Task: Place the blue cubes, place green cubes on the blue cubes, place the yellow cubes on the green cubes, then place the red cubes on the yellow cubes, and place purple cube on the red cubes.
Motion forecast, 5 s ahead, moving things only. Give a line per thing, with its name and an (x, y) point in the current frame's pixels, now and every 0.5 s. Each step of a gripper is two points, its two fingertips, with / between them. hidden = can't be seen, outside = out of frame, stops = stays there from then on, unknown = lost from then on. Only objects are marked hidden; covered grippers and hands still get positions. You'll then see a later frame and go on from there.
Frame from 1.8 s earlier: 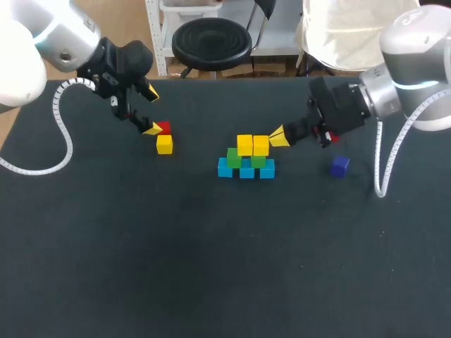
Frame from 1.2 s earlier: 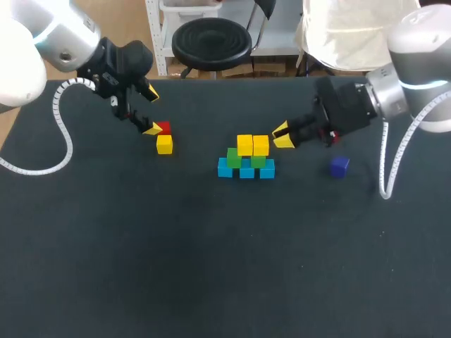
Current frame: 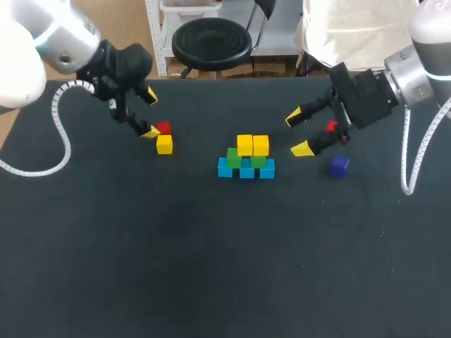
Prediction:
yellow cube: (164, 144) (164, 144) (164, 144) (164, 145) (165, 145) (165, 144) (165, 144) (165, 144) (166, 147) (168, 150) (169, 167)
robot's left gripper: (153, 103)/(155, 133) (148, 116)/(150, 144) (152, 116)/(153, 142) (153, 119)/(152, 143) (141, 123)/(139, 147) (154, 128)/(153, 153) (157, 132)/(156, 157) (162, 134)/(162, 159) (161, 140)/(161, 153) (163, 142)/(163, 151) (164, 160)/(163, 169)

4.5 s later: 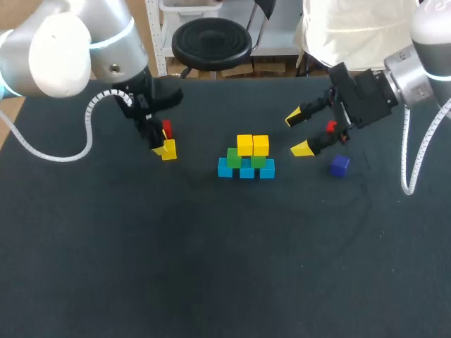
yellow cube: (168, 150) (169, 167) (169, 176) stops
robot's left gripper: (163, 142)/(163, 151) (164, 160)/(163, 169) (164, 158)/(163, 175) (149, 143)/(156, 165) (149, 144)/(152, 169) (149, 144)/(152, 169) (151, 159)/(147, 184) (165, 162)/(166, 192) (160, 168)/(163, 196) (162, 162)/(165, 190) (168, 160)/(171, 188)

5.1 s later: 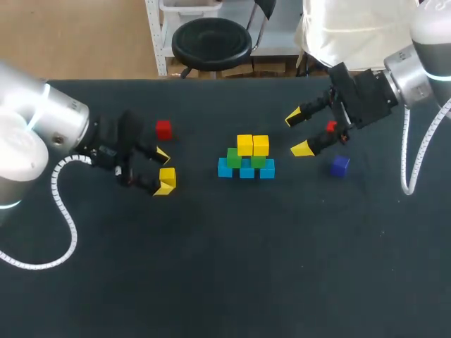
yellow cube: (168, 178) (168, 178) (168, 178) (168, 178) (168, 178) (169, 179) (174, 180) (183, 171) (185, 168) (190, 159) (197, 147)
robot's left gripper: (167, 161)/(170, 189) (167, 163)/(169, 187) (165, 163)/(167, 187) (167, 168)/(168, 182) (164, 166)/(166, 186) (167, 172)/(168, 181) (170, 172)/(171, 181) (183, 163)/(183, 173) (184, 159)/(184, 169) (190, 147)/(190, 157) (202, 126)/(202, 137)

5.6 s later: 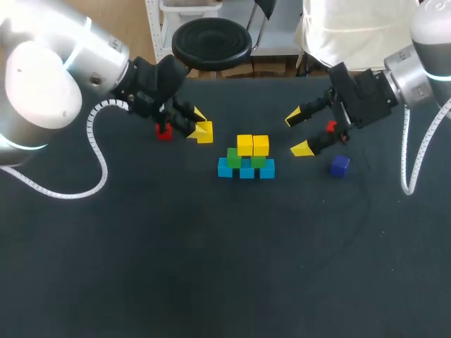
yellow cube: (204, 132) (214, 131) (218, 136) (222, 141) (225, 143) (226, 143) stops
robot's left gripper: (203, 123)/(204, 133) (212, 122)/(213, 132) (217, 128)/(218, 137) (221, 133)/(221, 143) (223, 134)/(224, 143) (226, 134)/(226, 144) (226, 134)/(226, 144) (226, 136)/(226, 145) stops

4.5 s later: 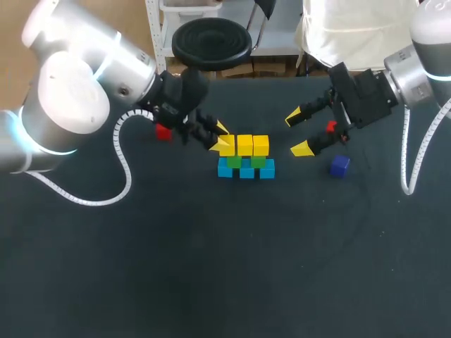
yellow cube: (227, 145) (228, 146) (229, 146) (229, 144) (227, 144) (227, 145) (228, 145) (228, 145) (221, 151) (184, 162) (143, 159)
robot's left gripper: (226, 136)/(226, 146) (228, 137)/(228, 147) (228, 138)/(228, 147) (228, 136)/(228, 146) (226, 135)/(227, 145) (226, 135)/(227, 145) (227, 136)/(227, 146) (227, 136)/(227, 146) (227, 137)/(227, 147) (226, 124)/(229, 153) (195, 117)/(201, 147)

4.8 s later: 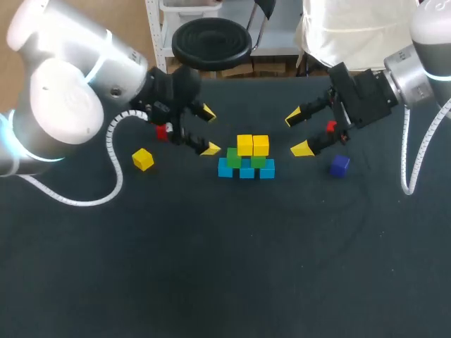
robot's left gripper: (212, 119)/(216, 149) (166, 127)/(175, 156) (155, 130)/(165, 160) (146, 131)/(163, 160) (131, 139)/(149, 167) (124, 142)/(141, 169) (118, 145)/(139, 171) (123, 156)/(150, 181) (124, 158)/(152, 181) (130, 162)/(154, 182) (130, 163)/(152, 180)

